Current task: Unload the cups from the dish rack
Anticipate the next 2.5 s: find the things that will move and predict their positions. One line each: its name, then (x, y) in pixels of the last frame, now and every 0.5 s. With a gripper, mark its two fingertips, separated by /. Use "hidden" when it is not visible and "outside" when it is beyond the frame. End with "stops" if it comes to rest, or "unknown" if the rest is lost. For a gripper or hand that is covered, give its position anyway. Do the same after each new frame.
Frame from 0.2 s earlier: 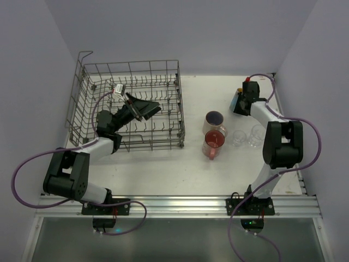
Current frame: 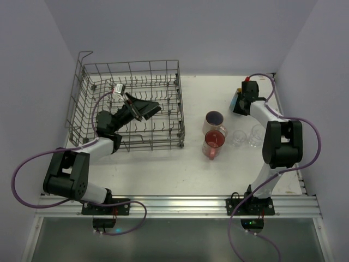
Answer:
robot's left gripper: (161, 108)/(159, 104) (161, 110)/(158, 106) (160, 113)/(157, 109) (159, 114)/(157, 110) (158, 115)/(157, 113) (153, 118)/(158, 117)
robot's right gripper: (237, 111)/(239, 112) (236, 111)/(238, 112) (235, 115)/(237, 116) (233, 122)/(240, 124) (235, 117)/(244, 120) (234, 112)/(250, 119)

